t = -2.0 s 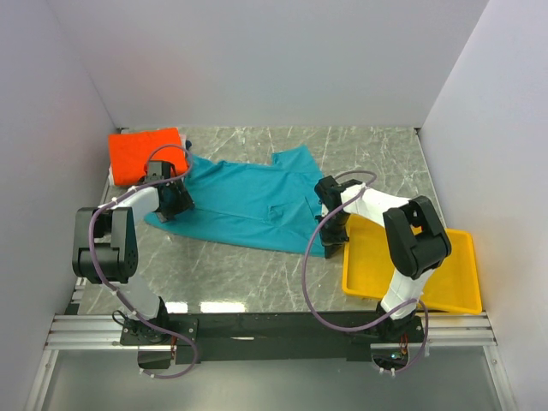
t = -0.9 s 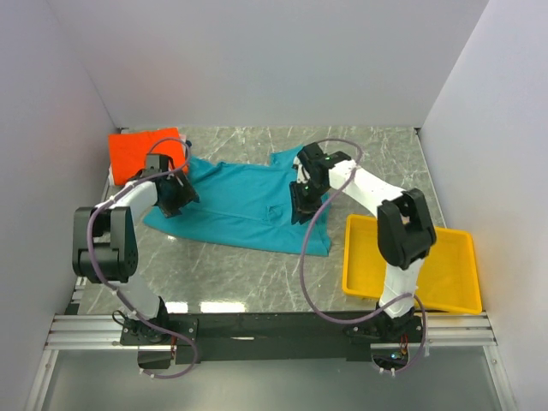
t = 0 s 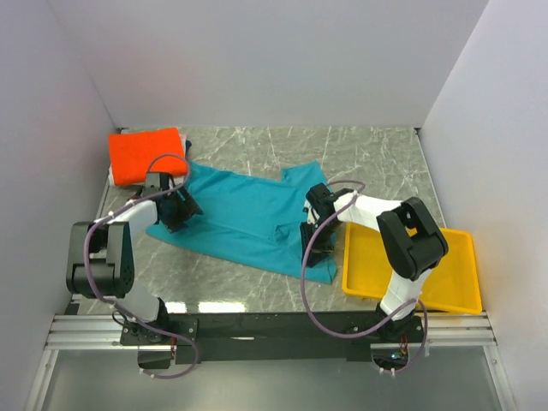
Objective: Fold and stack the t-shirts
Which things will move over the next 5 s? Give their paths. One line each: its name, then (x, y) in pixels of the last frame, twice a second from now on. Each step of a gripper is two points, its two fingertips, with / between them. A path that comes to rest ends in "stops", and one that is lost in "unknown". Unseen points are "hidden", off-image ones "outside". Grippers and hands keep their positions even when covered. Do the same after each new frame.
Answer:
teal t-shirt: (249, 223) (249, 242) (249, 242) (249, 246) (249, 259) stops
robot's left gripper: (186, 226)/(202, 214) (184, 250)/(199, 234) (184, 236)/(200, 221) (184, 245)/(199, 228) (178, 267)/(190, 245) (167, 247)/(181, 224) (162, 224)/(181, 205) (163, 223)/(182, 205) (161, 222)/(181, 205) (156, 218)/(167, 210) (159, 210)/(165, 205)
robot's right gripper: (303, 265)/(309, 266) (309, 285)/(316, 285) (300, 259)/(306, 258) (305, 275)/(312, 274) (307, 281)/(314, 281) (300, 228)/(307, 228) (303, 187)/(311, 187) (300, 185)/(307, 185) (302, 186)/(304, 186) (305, 188)/(305, 188) (307, 190)/(307, 190)

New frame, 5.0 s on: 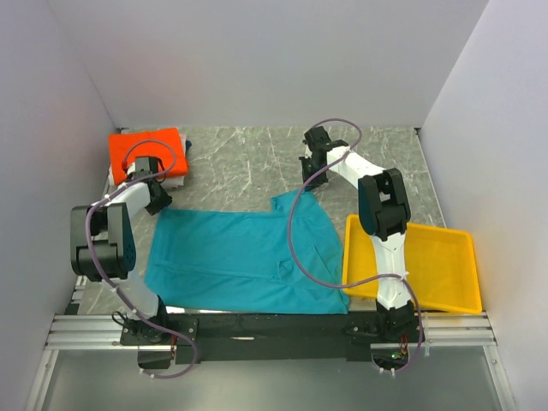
teal t-shirt: (249, 259) (249, 259) (250, 257) (253, 232) (251, 230) (248, 237) (247, 243) stops
robot's left gripper: (159, 210)/(165, 205) (161, 209)/(164, 207) (163, 207)/(163, 207) (166, 186)/(166, 186) (165, 184)/(165, 184) (162, 193)/(162, 193) (160, 205)/(160, 205) (157, 214)/(157, 214) (151, 223)/(166, 213) (178, 222)/(192, 213) (181, 223)/(195, 213)
robot's right gripper: (307, 190)/(307, 190) (307, 190)/(307, 190) (310, 184)/(310, 184) (310, 150)/(310, 150) (314, 170)/(314, 170) (319, 198)/(319, 198) (318, 219)/(318, 219) (319, 238)/(319, 238) (316, 260)/(323, 259) (284, 243)/(290, 241) (275, 247)/(281, 244)

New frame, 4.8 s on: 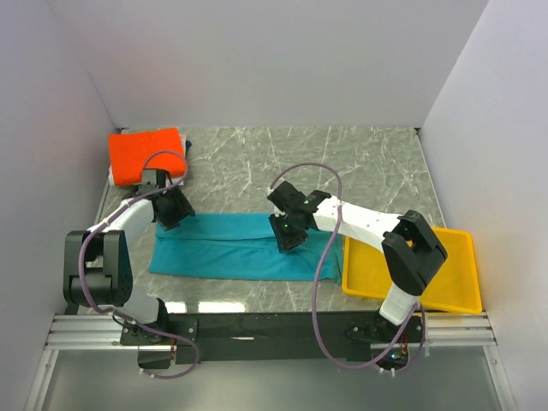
robot's left gripper: (180, 224)/(194, 214) (183, 225)/(197, 215) (184, 227)/(198, 217) (183, 226)/(197, 217) (182, 227)/(196, 217) (179, 226)/(193, 216) (174, 225)/(189, 214) (173, 222)/(187, 212) (169, 219)/(182, 207) (168, 219)/(181, 206) (163, 214)/(179, 197)
robot's right gripper: (280, 251)/(286, 248) (277, 248)/(284, 245) (284, 248)/(284, 248) (278, 246)/(278, 246) (270, 252)/(270, 252) (279, 233)/(290, 231) (320, 221)/(332, 221) (327, 222)/(333, 222) (333, 222)/(333, 222) (331, 220)/(331, 220) (329, 211)/(335, 212)

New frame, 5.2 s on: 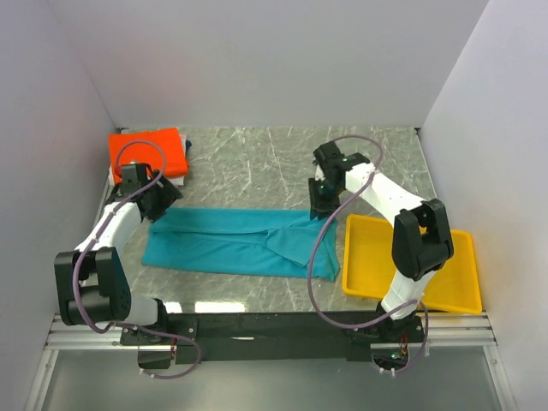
teal t-shirt: (241, 241) (241, 241) (243, 237) (250, 229) (253, 226) (254, 226) (256, 224) (258, 221) (261, 220) (271, 224) (279, 230)
robot's left gripper: (166, 211)/(182, 196) (184, 231)/(199, 217) (178, 240)/(195, 226) (180, 241)/(197, 227) (182, 248)/(199, 233) (186, 249)/(203, 235) (190, 252)/(207, 238) (197, 252)/(214, 240) (215, 262)/(233, 251) (239, 274)/(258, 266) (258, 284)/(278, 281)
robot's right gripper: (312, 218)/(318, 219) (306, 242)/(312, 242) (310, 232)/(316, 232) (312, 201)/(318, 201) (303, 189)/(310, 189) (311, 182)/(319, 183) (325, 209)/(333, 210) (326, 199)/(334, 199) (321, 184)/(328, 184) (317, 182)/(324, 183) (312, 176)/(322, 178)

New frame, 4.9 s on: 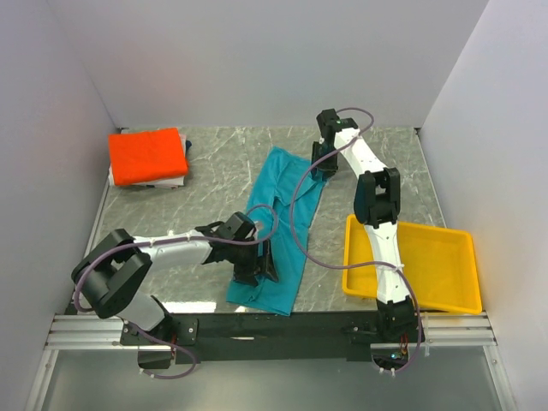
robot's left gripper: (257, 284)/(277, 280) (249, 262)/(271, 260) (220, 265)/(242, 258) (216, 273)/(235, 266) (218, 277)/(235, 271) (223, 282)/(232, 279) (225, 298)/(231, 296) (230, 300)/(235, 299) (228, 301)/(237, 298) (235, 302)/(236, 302) (233, 302)/(233, 302)
robot's right gripper: (313, 178)/(322, 180) (315, 159)/(326, 161) (300, 273)/(310, 273) (288, 304)/(298, 304) (287, 311)/(293, 311) (294, 311)/(294, 311) stops

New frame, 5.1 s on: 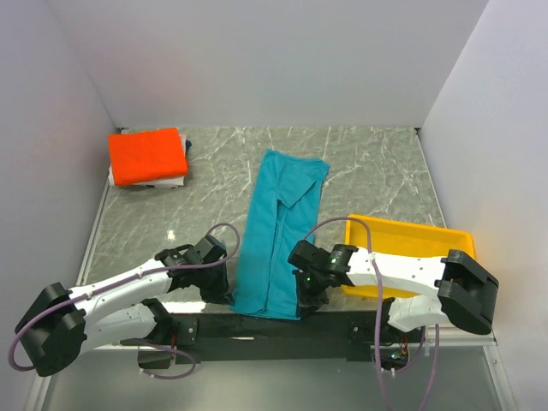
teal t-shirt: (280, 233) (284, 235) (285, 223) (285, 213) (286, 207) (286, 205) (286, 205) (286, 205) (287, 204) (287, 199) (288, 195)
robot's left gripper: (233, 303)/(233, 303) (243, 287)/(243, 287) (252, 251)/(252, 251) (256, 216)/(256, 216) (258, 200)/(258, 200) (249, 202)/(265, 194) (240, 218)/(257, 211) (244, 235)/(261, 231) (243, 239)/(256, 237) (243, 245)/(257, 243) (241, 239)/(256, 237)
robot's right gripper: (298, 315)/(298, 315) (304, 318)/(304, 318) (306, 271)/(306, 271) (309, 240)/(309, 240) (313, 219)/(313, 219) (313, 209)/(321, 210) (306, 210)/(315, 211) (291, 227)/(298, 227) (286, 213)/(293, 214) (297, 184)/(304, 186) (311, 229)/(319, 231)

